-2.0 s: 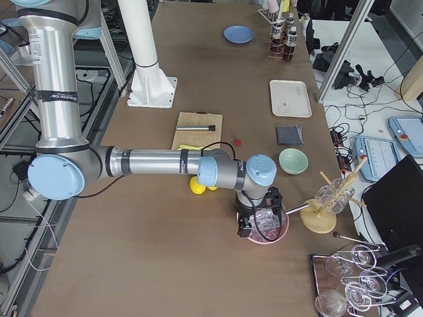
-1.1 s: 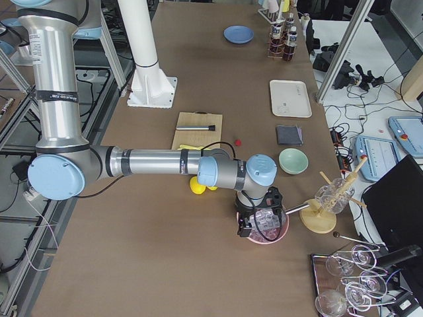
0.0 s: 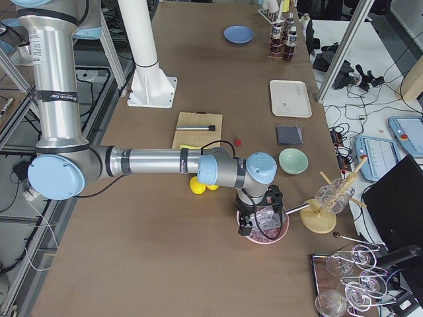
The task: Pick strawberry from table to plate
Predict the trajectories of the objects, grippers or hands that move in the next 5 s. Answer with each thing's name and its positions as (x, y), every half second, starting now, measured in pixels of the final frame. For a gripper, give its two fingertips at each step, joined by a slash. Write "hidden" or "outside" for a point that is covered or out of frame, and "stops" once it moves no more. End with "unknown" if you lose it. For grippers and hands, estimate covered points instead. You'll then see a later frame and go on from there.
blue plate: (239, 34) (239, 34) (239, 34) (239, 34) (239, 34) (239, 34) (239, 34) (238, 34) (238, 37) (240, 51) (241, 65)
robot's left gripper: outside outside outside (245, 2)/(244, 6) (242, 15)/(240, 19) (240, 21)/(239, 26) (239, 25)/(238, 28) (238, 27)/(237, 29) (239, 28)/(239, 28) (242, 29)/(242, 29) (242, 47)/(242, 47)
robot's right gripper: (238, 209)/(241, 232) (239, 205)/(242, 228) (253, 186)/(261, 208) (256, 169)/(263, 188) (253, 162)/(258, 180) (252, 162)/(258, 179) (252, 163)/(258, 181) (252, 165)/(258, 182) (252, 164)/(259, 182) (253, 162)/(259, 179) (256, 154)/(261, 171)

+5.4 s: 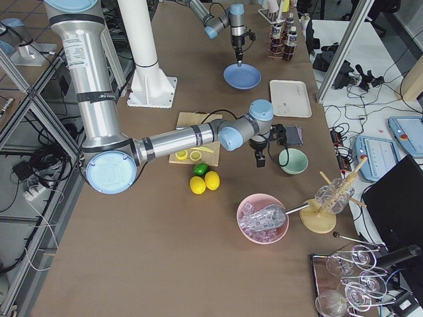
blue plate: (242, 76) (238, 87) (237, 91) stops
robot's left gripper: (240, 65)/(240, 65) (234, 79)/(234, 80) (235, 80)/(235, 82) (240, 66)/(241, 70) (243, 55)/(244, 59) (244, 53)/(246, 56) (244, 52)/(246, 56) (244, 52)/(246, 56) (244, 52)/(246, 56) (244, 47)/(246, 51) (248, 22)/(249, 26)
robot's right gripper: (255, 149)/(259, 166) (255, 145)/(259, 161) (255, 142)/(259, 158) (254, 136)/(257, 152) (249, 134)/(250, 149) (242, 137)/(243, 150) (239, 138)/(239, 150) (237, 139)/(237, 149) (236, 138)/(236, 142) (239, 115)/(239, 120) (233, 97)/(233, 101)

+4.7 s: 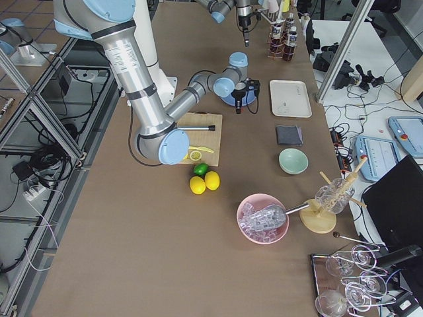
robot's left gripper: (246, 37)/(247, 41) (250, 10)/(249, 16) outside outside stops
robot's right gripper: (237, 104)/(237, 108) (231, 95)/(231, 99) (230, 91)/(230, 95) (234, 89)/(234, 92) (241, 92)/(241, 95) (239, 92)/(239, 95) (237, 93)/(237, 96) (239, 89)/(238, 97) (252, 84)/(253, 95) (267, 103)/(271, 115) (268, 137)/(277, 152)

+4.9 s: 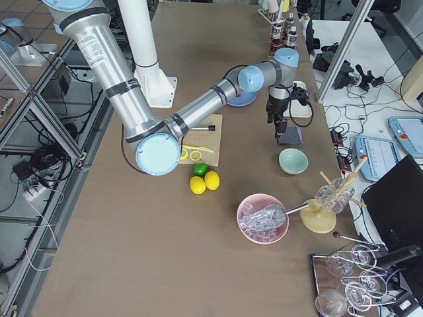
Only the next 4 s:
robot's right gripper: (270, 125)/(277, 138) (258, 167)/(266, 185) (239, 194)/(246, 215) (236, 199)/(242, 221) stops

